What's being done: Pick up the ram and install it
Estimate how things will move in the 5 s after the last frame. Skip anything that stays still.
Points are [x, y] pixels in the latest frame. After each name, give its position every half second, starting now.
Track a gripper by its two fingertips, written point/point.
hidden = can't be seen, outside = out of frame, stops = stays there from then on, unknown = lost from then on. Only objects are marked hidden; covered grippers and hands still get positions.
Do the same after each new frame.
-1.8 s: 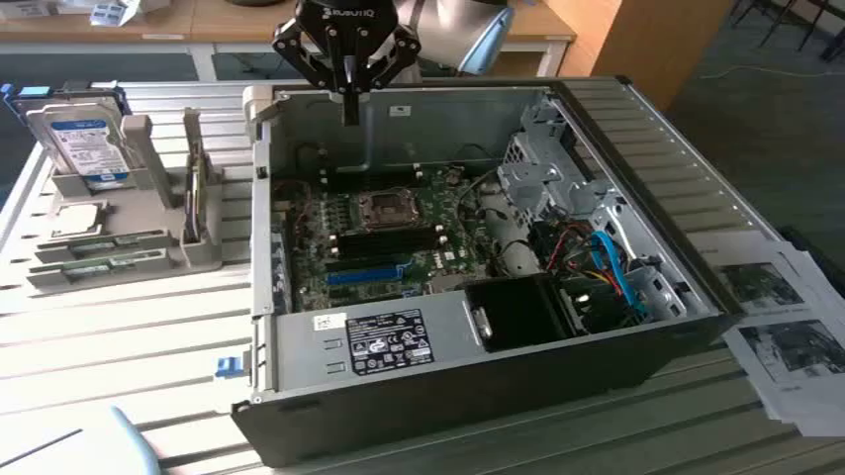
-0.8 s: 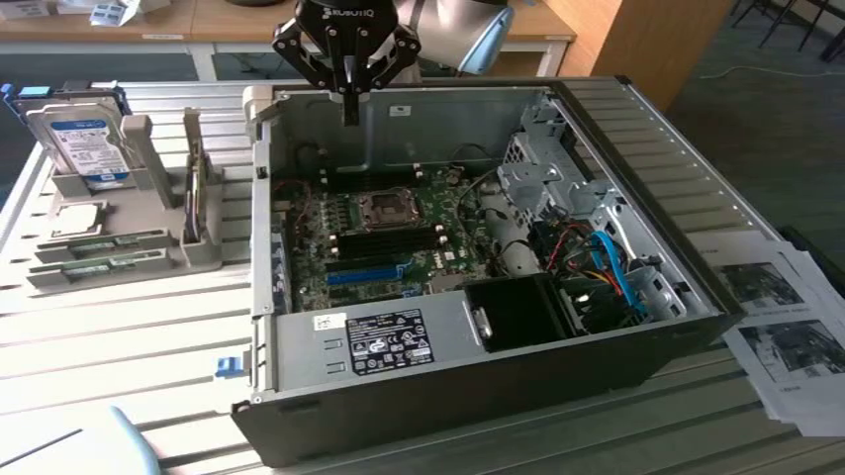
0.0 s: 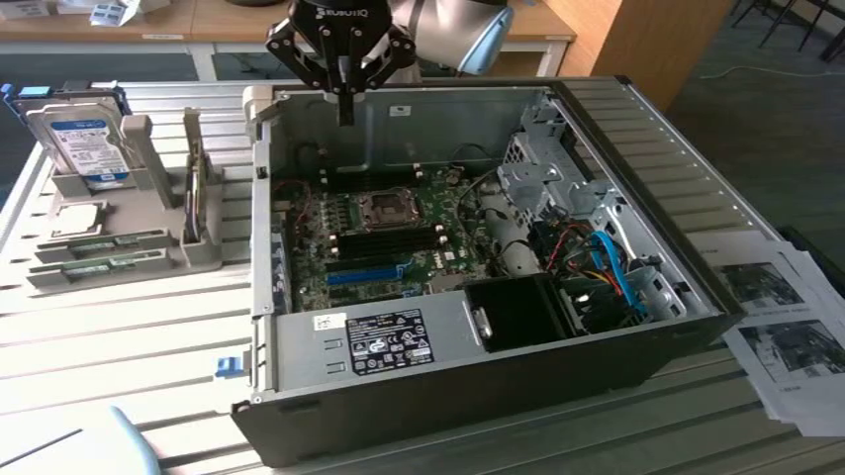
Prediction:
black Robotiq gripper: [342, 123]/[351, 123] [331, 124]/[339, 124] [319, 125]/[328, 125] [308, 125]/[316, 125] [296, 126]/[304, 126] [282, 127]/[290, 127] [267, 128]/[275, 128] [253, 129]/[261, 129] [239, 130]/[248, 129] [226, 131]/[235, 130] [213, 132]/[222, 131]

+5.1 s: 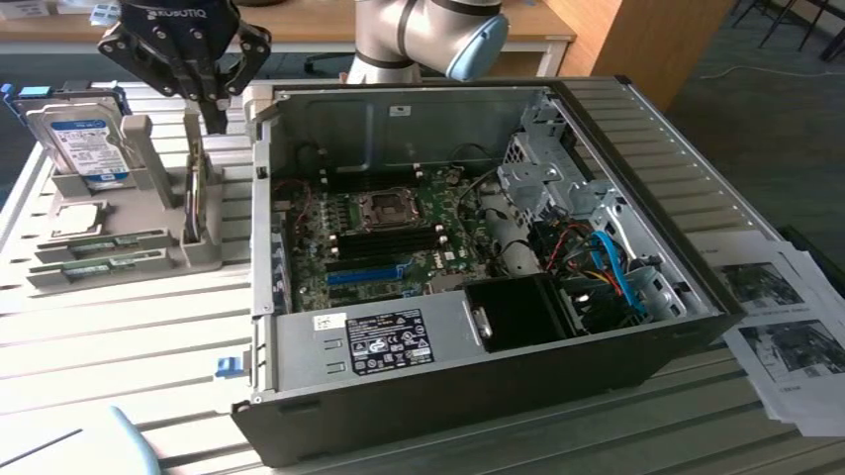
black Robotiq gripper: [213, 132]/[222, 131] [200, 133]/[210, 133] [187, 134]/[197, 134] [174, 136]/[184, 135] [159, 137]/[168, 136] [144, 138]/[153, 137] [129, 139]/[138, 138] [111, 141]/[121, 140] [91, 143]/[102, 142] [74, 145]/[84, 143] [59, 146]/[70, 144]

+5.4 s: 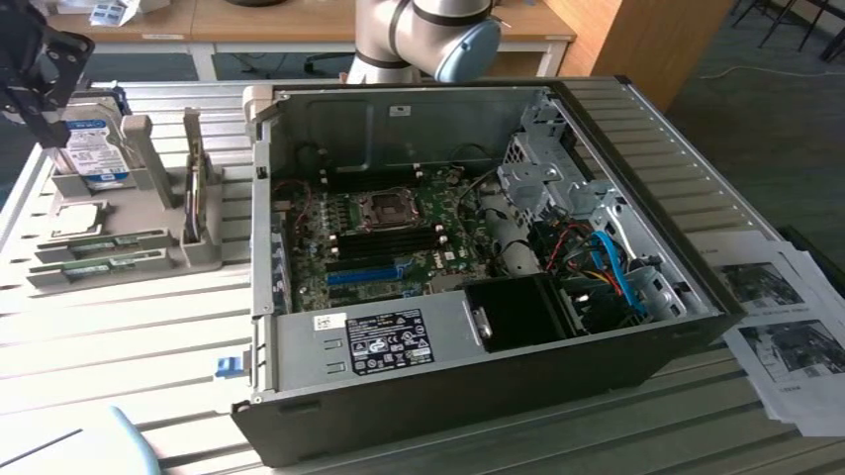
black Robotiq gripper: [49, 146]/[59, 145] [33, 148]/[44, 146] [24, 149]/[34, 147] [19, 149]/[29, 148] [19, 149]/[29, 148] [19, 148]/[29, 147] [22, 144]/[33, 143] [27, 139]/[38, 137] [32, 132]/[43, 131] stops

